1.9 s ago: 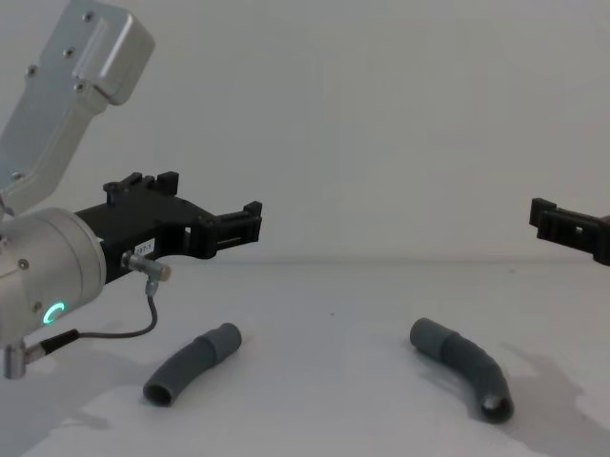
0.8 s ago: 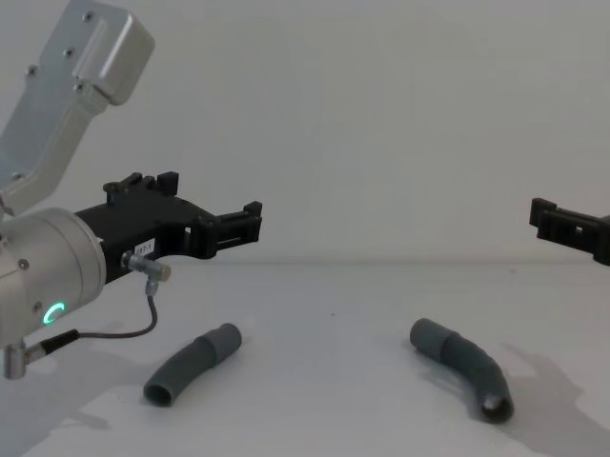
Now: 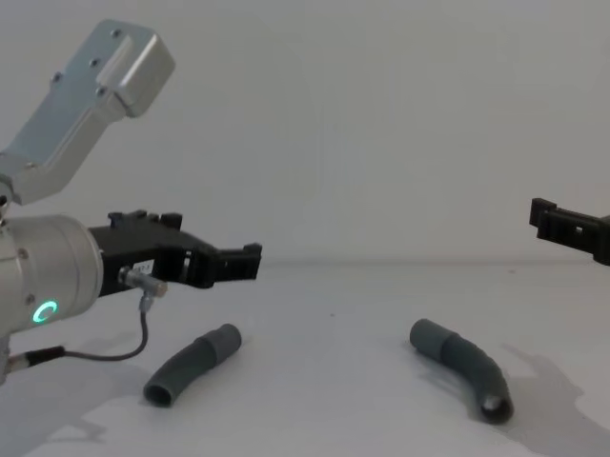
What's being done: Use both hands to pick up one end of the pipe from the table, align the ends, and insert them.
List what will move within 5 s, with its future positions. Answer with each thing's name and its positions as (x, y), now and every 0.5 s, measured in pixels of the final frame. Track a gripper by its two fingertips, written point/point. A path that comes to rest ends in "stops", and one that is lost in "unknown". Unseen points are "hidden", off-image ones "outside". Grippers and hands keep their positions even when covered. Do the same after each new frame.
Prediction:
robot's left gripper: (175, 219)/(251, 251) (150, 268)/(221, 302) (140, 290)/(206, 324) (144, 295)/(207, 329) (161, 293)/(224, 323) (170, 302)/(233, 329) (176, 318)/(239, 343) (182, 332)/(238, 353) (196, 340)/(224, 351) stops
robot's right gripper: (541, 217)/outside (541, 217)/outside (541, 217)/outside (541, 217)/outside (541, 218)/outside (541, 217)/outside (541, 217)/outside (541, 217)/outside (541, 217)/outside (527, 215)/outside (487, 245)/(567, 225)

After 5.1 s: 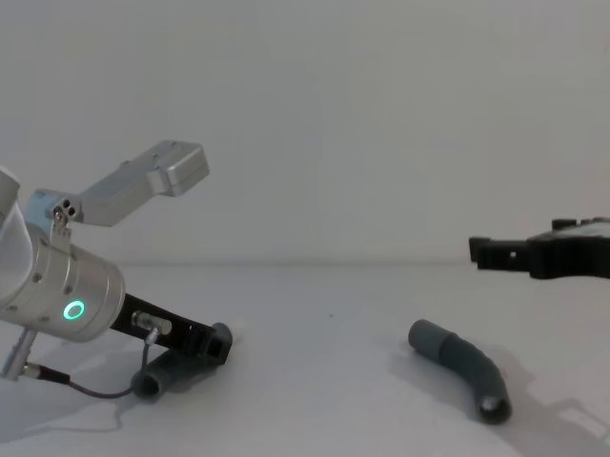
gray hose with white connector: (186, 358) (186, 358) (186, 358) (186, 358) (186, 358) (186, 358) (186, 358) (186, 358) (186, 358) (186, 358) (190, 345)
gray corrugated hose with socket: (467, 364) (467, 364) (467, 364) (467, 364) (467, 364) (467, 364) (467, 364) (466, 364) (460, 367) (454, 370) (450, 360)
robot's right gripper: (482, 256)/(560, 234) (473, 311)/(544, 278) (467, 346)/(534, 307) (458, 357)/(524, 319) (441, 363)/(507, 327) (433, 371)/(499, 337) (427, 379)/(493, 347) (423, 384)/(490, 354) (429, 383)/(481, 361) (447, 376)/(467, 368) (447, 376)/(466, 368)

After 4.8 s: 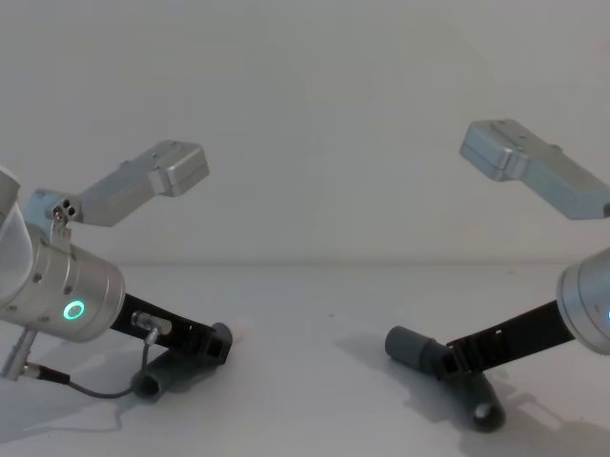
gray hose with white connector: (186, 358) (195, 327) (205, 295) (213, 246) (208, 239) (207, 250) (206, 261) (207, 271) (210, 272) (213, 274) (217, 275)
gray corrugated hose with socket: (451, 371) (447, 344) (444, 316) (462, 287) (484, 284) (474, 282) (464, 280) (454, 278) (445, 278) (436, 278) (430, 277)
robot's left gripper: (197, 343)/(220, 352) (200, 338)/(223, 348) (217, 279)/(239, 291) (229, 226)/(249, 240) (231, 218)/(247, 233) (231, 238)/(242, 257) (234, 253)/(241, 274) (243, 255)/(249, 277) (250, 257)/(255, 280) stops
robot's right gripper: (448, 376)/(466, 368) (445, 371)/(464, 363) (440, 323)/(457, 315) (455, 291)/(470, 281) (478, 290)/(488, 274) (473, 278)/(479, 257) (459, 282)/(462, 257) (448, 287)/(450, 262) (436, 291)/(439, 266) (427, 289)/(430, 265) (422, 286)/(425, 263)

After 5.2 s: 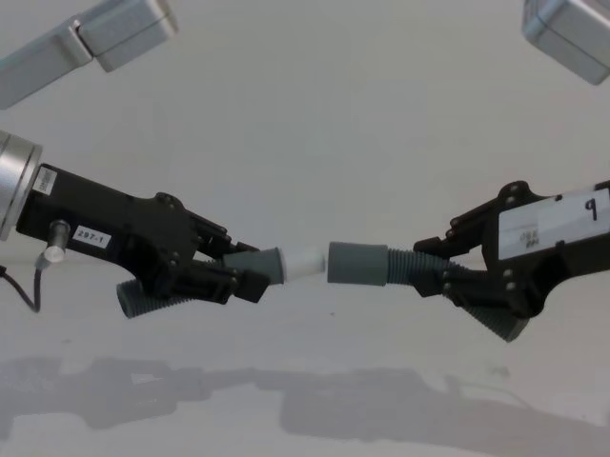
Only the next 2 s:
gray hose with white connector: (219, 276) (225, 276) (231, 277) (235, 282) (238, 285)
robot's left gripper: (256, 260)/(262, 282) (262, 259)/(267, 282) (268, 261)/(274, 284) (276, 268)/(281, 292) (279, 271)/(283, 295)
robot's right gripper: (421, 286)/(425, 262) (419, 285)/(422, 261) (415, 282)/(419, 259) (411, 280)/(414, 256) (407, 281)/(410, 257)

